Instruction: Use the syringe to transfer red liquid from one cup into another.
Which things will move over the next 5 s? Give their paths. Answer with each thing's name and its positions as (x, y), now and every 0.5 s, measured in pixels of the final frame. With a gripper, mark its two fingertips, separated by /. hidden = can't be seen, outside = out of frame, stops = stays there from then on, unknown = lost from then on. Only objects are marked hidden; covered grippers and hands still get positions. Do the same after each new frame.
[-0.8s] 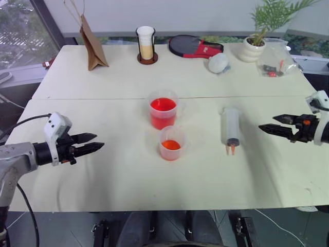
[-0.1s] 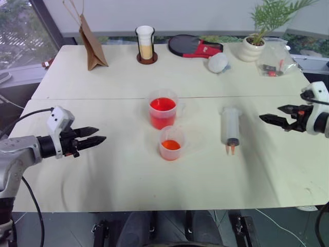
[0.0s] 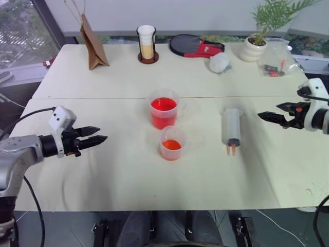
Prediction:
large clear plastic syringe: (232, 127) (232, 127) (206, 100) (179, 73) (158, 52) (156, 71) (155, 82) (156, 81) (157, 77) (152, 71) (161, 51)
left gripper: (108, 137)/(101, 129) (123, 117)/(116, 105) (121, 104)/(114, 93) (119, 92)/(112, 80) (118, 80)/(111, 67) (135, 61)/(129, 47) (148, 57)/(143, 42) (155, 54)/(153, 45) (157, 44)/(155, 40) (144, 45)/(138, 29) (122, 71)/(114, 56)
right gripper: (258, 114)/(276, 106) (231, 116)/(236, 113) (202, 97)/(209, 94) (173, 78)/(182, 76) (149, 63)/(160, 61) (149, 79)/(159, 72) (148, 90)/(158, 81) (149, 90)/(159, 80) (150, 85)/(161, 76) (146, 83)/(156, 73) (151, 62)/(164, 55)

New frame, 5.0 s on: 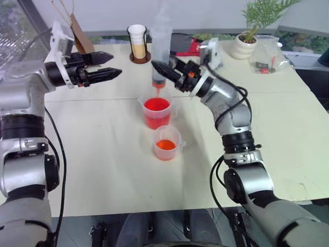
large clear plastic syringe: (161, 51) (188, 75) (180, 88) (172, 100) (172, 104) (173, 107) (181, 90) (216, 85) (232, 112) (227, 122) (227, 123)
left gripper: (122, 71)/(114, 56) (136, 78)/(129, 63) (159, 68)/(154, 48) (180, 61)/(178, 39) (182, 67)/(181, 57) (181, 73)/(181, 68) (154, 69)/(151, 57) (149, 101)/(144, 78) (164, 137)/(160, 109) (169, 132)/(166, 103) (117, 116)/(103, 103)
right gripper: (151, 62)/(164, 55) (175, 89)/(190, 81) (168, 100)/(181, 91) (161, 110)/(174, 100) (162, 114)/(175, 104) (164, 115)/(176, 105) (170, 101)/(184, 90) (205, 91)/(214, 85) (224, 112)/(229, 109) (216, 121)/(221, 116) (246, 115)/(261, 110)

